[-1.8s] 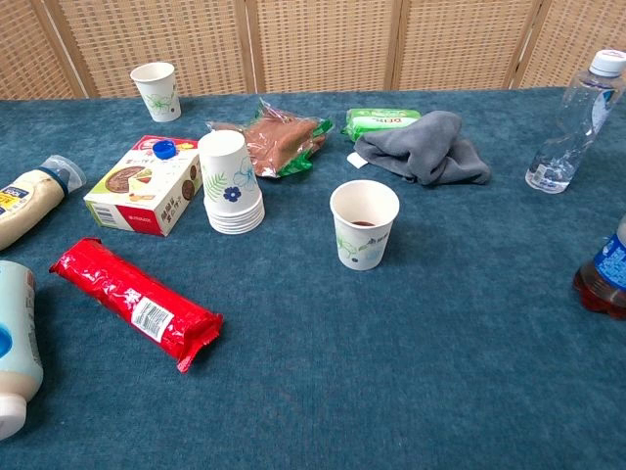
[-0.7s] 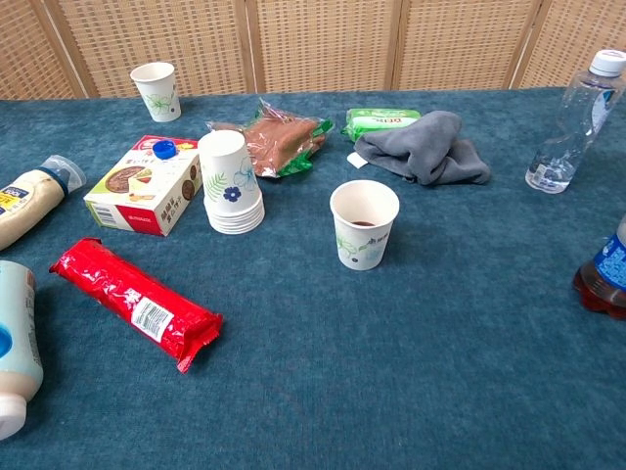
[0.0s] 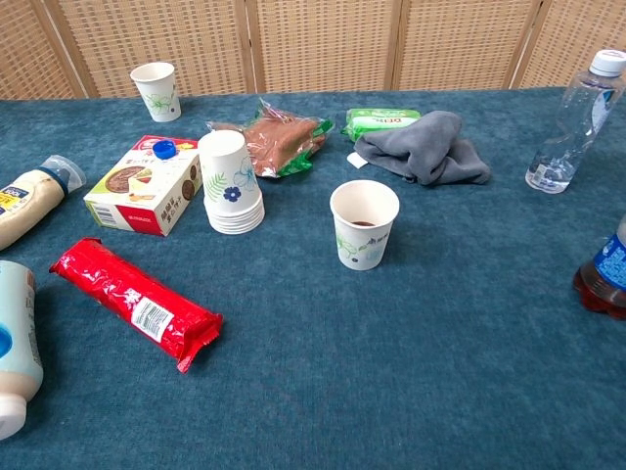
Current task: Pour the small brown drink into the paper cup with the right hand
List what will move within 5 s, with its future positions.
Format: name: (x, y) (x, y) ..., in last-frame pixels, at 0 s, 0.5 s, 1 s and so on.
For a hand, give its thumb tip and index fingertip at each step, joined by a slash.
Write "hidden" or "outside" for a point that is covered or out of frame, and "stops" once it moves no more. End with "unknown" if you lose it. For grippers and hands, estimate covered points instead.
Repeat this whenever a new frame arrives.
small bottle of brown drink with blue label: (616, 264) (616, 264) (616, 264) (616, 264) (617, 266) (620, 266) (617, 249) (587, 211) (530, 205) (491, 201) (469, 191)
right robot hand: outside outside outside (618, 275)/(609, 173) (619, 260)/(606, 179) (620, 245)/(605, 191) (601, 225)/(588, 191) (545, 209)/(530, 175) (487, 211)/(471, 179) (450, 215)/(433, 183) (430, 209)/(412, 179)

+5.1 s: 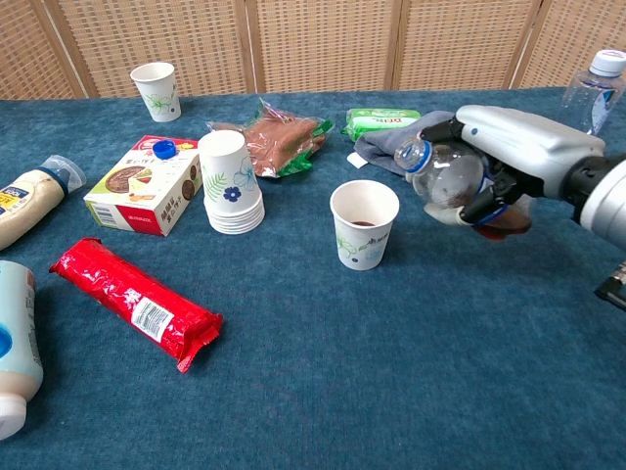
small bottle of brown drink with blue label: (465, 188) (445, 184) (437, 182) (437, 178) (450, 176) (456, 171) (455, 170) (455, 169) (452, 168) (452, 166) (479, 154)
right robot hand: (426, 208)/(409, 177) (410, 209)/(396, 179) (408, 211)/(389, 180) (411, 208)/(389, 175) (424, 207)/(402, 173) (434, 202)/(408, 169) (436, 199)/(406, 167) (438, 198)/(408, 167) (437, 196)/(406, 167) (434, 195)/(405, 163) (448, 181)/(431, 143)

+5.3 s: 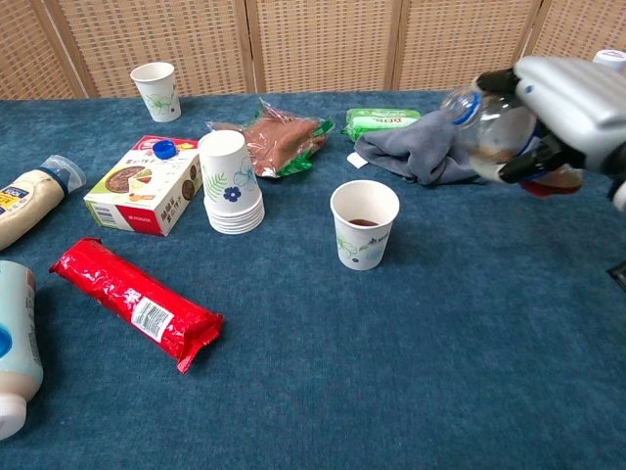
small bottle of brown drink with blue label: (514, 140) (597, 140) (623, 176) hidden hidden hidden hidden hidden hidden hidden hidden
right robot hand: (471, 163)/(464, 122) (557, 136)/(552, 103) outside outside outside outside outside outside outside outside outside

